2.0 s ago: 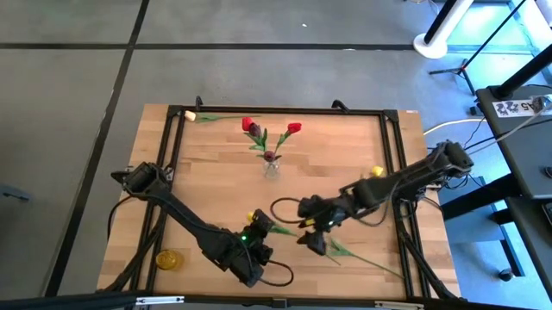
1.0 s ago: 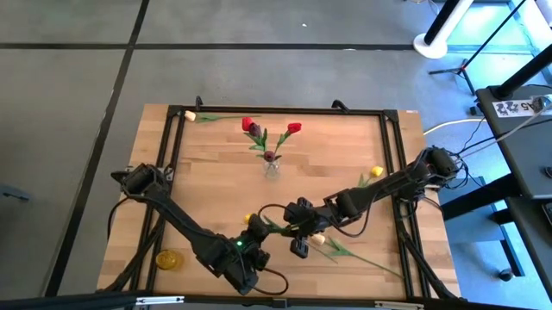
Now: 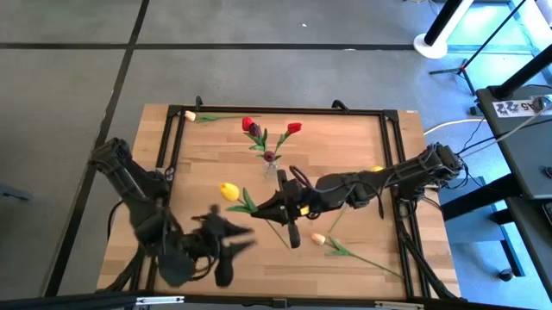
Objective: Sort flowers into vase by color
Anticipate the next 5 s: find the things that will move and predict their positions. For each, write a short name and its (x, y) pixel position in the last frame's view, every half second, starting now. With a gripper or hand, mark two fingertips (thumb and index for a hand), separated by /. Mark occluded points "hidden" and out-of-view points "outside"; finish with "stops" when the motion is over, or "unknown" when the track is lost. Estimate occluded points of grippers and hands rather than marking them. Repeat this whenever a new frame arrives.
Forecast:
yellow tulip: (253, 213) (271, 215) (272, 208) (274, 201) (275, 190) (236, 201) (196, 233) (157, 238) (152, 237) (153, 238) (160, 246)
robot's left gripper: (252, 229)/(255, 238) (260, 225)/(257, 237) (273, 203)/(269, 214) (277, 197)/(273, 208) (280, 187)/(279, 192) (240, 205)/(240, 205) (198, 235)/(198, 235) (157, 239)/(157, 239) (153, 243)/(153, 243) (154, 242)/(154, 242) (158, 249)/(158, 250)
robot's right gripper: (252, 215)/(252, 214) (269, 217)/(269, 217) (275, 218)/(275, 218) (273, 205)/(273, 204) (273, 200)/(273, 198) (280, 212)/(280, 192) (281, 213)/(282, 188) (275, 188)/(279, 165) (276, 176)/(285, 155) (276, 176)/(284, 156) (278, 178)/(287, 162)

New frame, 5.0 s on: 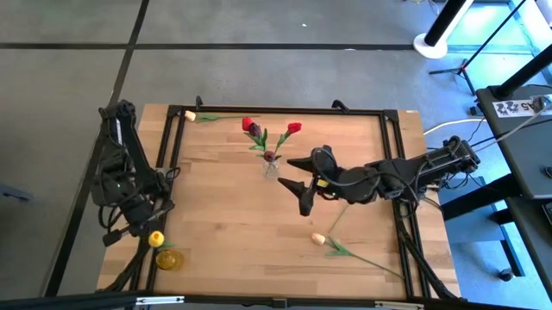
yellow tulip: (160, 246) (156, 251) (164, 253) (166, 260) (167, 266) stops
yellow tulip: (356, 195) (356, 195) (356, 195) (356, 195) (354, 194) (351, 183) (318, 153) (285, 163) (255, 172) (227, 180) (199, 187)
robot's left gripper: (158, 249)/(158, 250) (152, 249)/(144, 253) (138, 233)/(133, 237) (174, 190)/(172, 193) (207, 191)/(207, 194) (222, 169)/(221, 172) (239, 174)/(234, 184) (263, 185)/(259, 196) (268, 166)/(268, 176) (268, 164)/(268, 166) (226, 180)/(226, 181)
robot's right gripper: (278, 178)/(287, 162) (279, 171)/(288, 156) (310, 183)/(322, 172) (355, 180)/(369, 181) (362, 181)/(370, 185) (359, 161)/(360, 162) (317, 146)/(317, 146) (271, 174)/(271, 173) (261, 166)/(261, 166) (258, 159)/(258, 157) (268, 177)/(271, 155)

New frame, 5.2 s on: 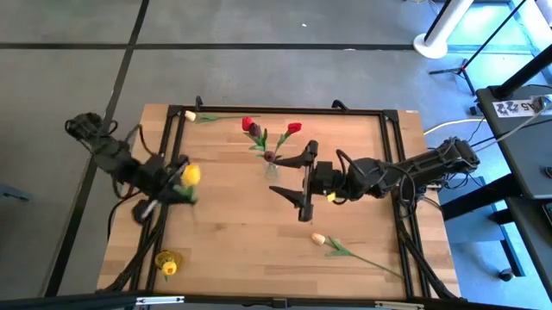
yellow tulip: (188, 189) (166, 229) (155, 243) (148, 248) (151, 251) (156, 253) (159, 262) stops
peach tulip: (352, 254) (352, 254) (352, 254) (352, 254) (352, 254) (352, 254) (352, 254) (352, 254) (340, 245) (304, 217) (253, 184)
robot's left gripper: (198, 201)/(198, 202) (164, 239)/(164, 240) (155, 244)/(155, 244) (145, 253)/(145, 253) (154, 257)/(154, 257) (153, 258)/(145, 263) (153, 240)/(144, 247) (176, 193)/(173, 201) (200, 197)/(199, 204) (208, 178)/(205, 187) (230, 184)/(227, 197)
robot's right gripper: (269, 186)/(272, 162) (270, 179)/(276, 157) (270, 175)/(277, 156) (271, 170)/(279, 152) (271, 171)/(279, 154) (272, 181)/(279, 164) (289, 201)/(295, 185) (324, 246)/(330, 231) (323, 244)/(326, 239) (286, 217)/(286, 217) (243, 178)/(243, 177)

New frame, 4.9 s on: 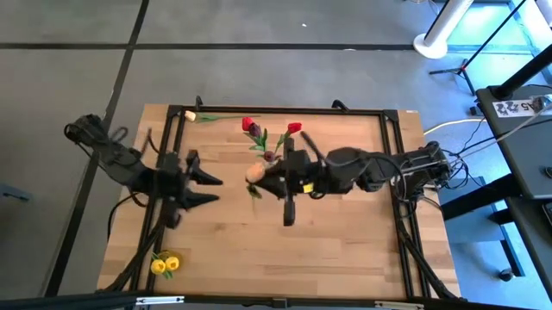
peach tulip: (255, 183) (244, 188) (204, 203) (166, 226) (144, 251) (144, 255) (148, 254) (150, 254) (155, 250) stops
robot's left gripper: (221, 183)/(217, 196) (251, 183)/(250, 195) (228, 194)/(228, 195) (166, 234)/(166, 234) (140, 257)/(140, 257) (147, 260)/(147, 260) (153, 258)/(147, 262) (146, 256)/(135, 262) (158, 251)/(150, 258) (155, 247)/(148, 254) (156, 247)/(152, 254)
robot's right gripper: (247, 181)/(247, 180) (235, 181)/(235, 180) (239, 192)/(239, 178) (257, 176)/(262, 160) (259, 166)/(265, 153) (259, 165)/(266, 154) (257, 175)/(262, 163) (258, 184)/(262, 170) (258, 189)/(261, 174) (260, 190)/(262, 174) (261, 186)/(263, 169)

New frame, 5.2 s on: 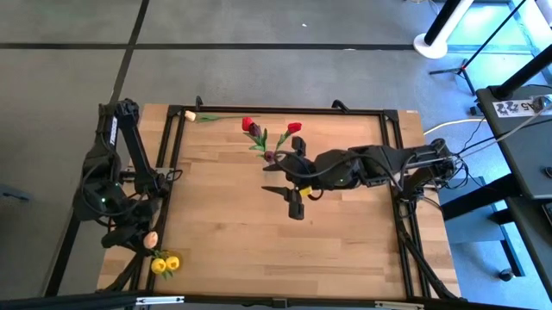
robot's left gripper: (154, 247)/(149, 255) (159, 244)/(153, 253) (161, 244)/(149, 255) (153, 230)/(141, 241) (177, 145)/(176, 154) (184, 138)/(186, 144) (209, 129)/(216, 128) (206, 114)/(213, 108) (208, 121)/(212, 114) (202, 126)/(204, 118) (202, 126)/(202, 123)
robot's right gripper: (262, 186)/(264, 170) (263, 187)/(265, 171) (266, 187)/(269, 171) (269, 186)/(272, 172) (260, 159)/(265, 147) (276, 87)/(281, 74) (295, 44)/(301, 29) (319, 38)/(326, 25) (317, 33)/(325, 20) (312, 46)/(327, 30) (314, 56)/(328, 41)

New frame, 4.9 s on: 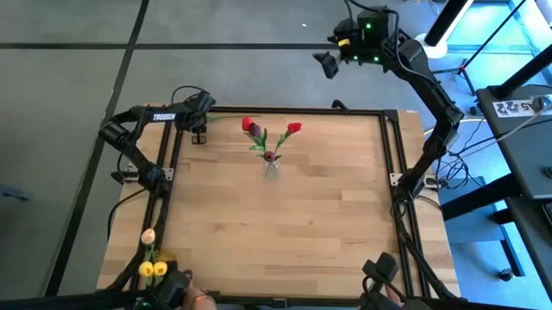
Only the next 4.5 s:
peach tulip: (218, 117) (218, 117) (218, 117) (218, 117) hidden (221, 130) (219, 127) (219, 127) (219, 127) (218, 111)
hand on the left: (189, 278)/(176, 276) (209, 300)/(195, 293) (214, 296)/(201, 290) (218, 291)/(206, 285) outside outside (233, 306)/(219, 300) outside outside outside
hand on the right: (362, 305)/(387, 288) (366, 299)/(395, 280) (371, 302)/(396, 284) (376, 306)/(397, 290) (378, 308)/(396, 296) (378, 308)/(396, 298) (378, 308)/(396, 298) outside outside outside
robot's left gripper: (202, 125)/(202, 121) (215, 124)/(215, 124) (226, 107)/(226, 107) (225, 116)/(225, 116) (234, 135)/(234, 135) (234, 133)/(234, 133) (234, 126)/(235, 125) (232, 136)/(235, 130) (229, 134)/(230, 133) (226, 120)/(226, 120)
robot's right gripper: (314, 54)/(328, 39) (316, 52)/(331, 36) (321, 51)/(335, 36) (323, 60)/(336, 45) (322, 71)/(333, 57) (321, 71)/(331, 57) (320, 71)/(330, 57) (311, 85)/(319, 68) (310, 91)/(319, 75) (317, 89)/(325, 71)

